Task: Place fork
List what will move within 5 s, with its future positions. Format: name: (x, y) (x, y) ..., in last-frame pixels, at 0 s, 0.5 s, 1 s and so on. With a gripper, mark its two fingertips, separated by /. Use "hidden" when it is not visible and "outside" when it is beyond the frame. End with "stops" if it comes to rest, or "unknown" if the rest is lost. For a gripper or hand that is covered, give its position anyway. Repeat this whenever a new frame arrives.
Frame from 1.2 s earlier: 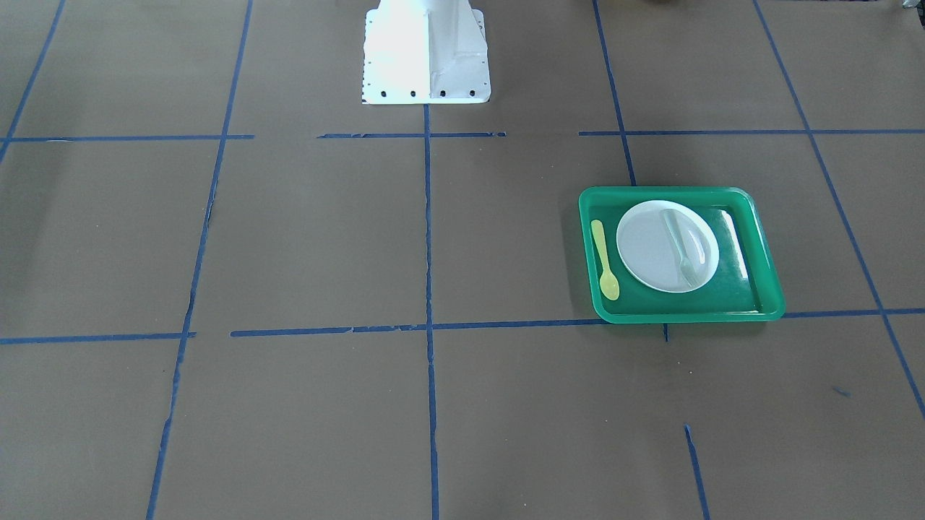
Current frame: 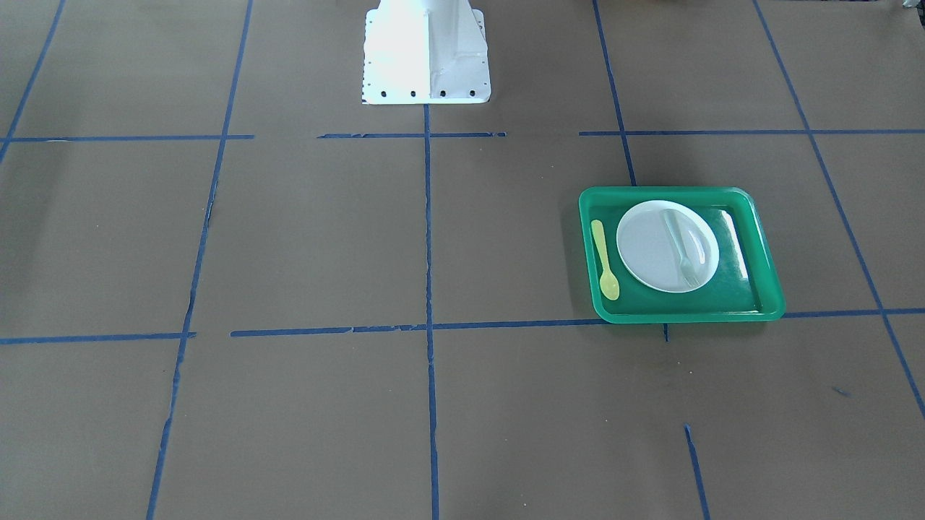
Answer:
pale plastic fork: (679, 246) (679, 246) (679, 246) (679, 246) (679, 246) (679, 246) (693, 246) (712, 246) (731, 246) (737, 248) (736, 251)
robot's left gripper: outside (900, 217)/(851, 212) (768, 230)/(722, 228) (713, 238)/(669, 238) (696, 243)/(656, 242) (689, 244)/(662, 243) (680, 244)/(669, 244) (696, 239)/(689, 239) (733, 239)/(725, 238) (734, 251)/(726, 251) (746, 256)/(726, 256)

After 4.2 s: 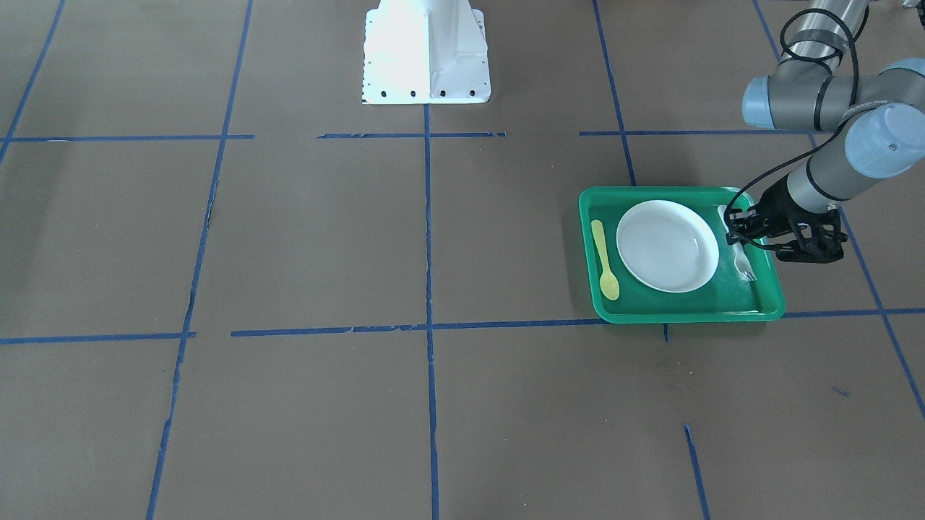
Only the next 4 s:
robot's left gripper: (734, 242)/(726, 242) (734, 254)/(726, 253) (769, 259)/(737, 259) (879, 251)/(837, 246) outside outside outside outside outside

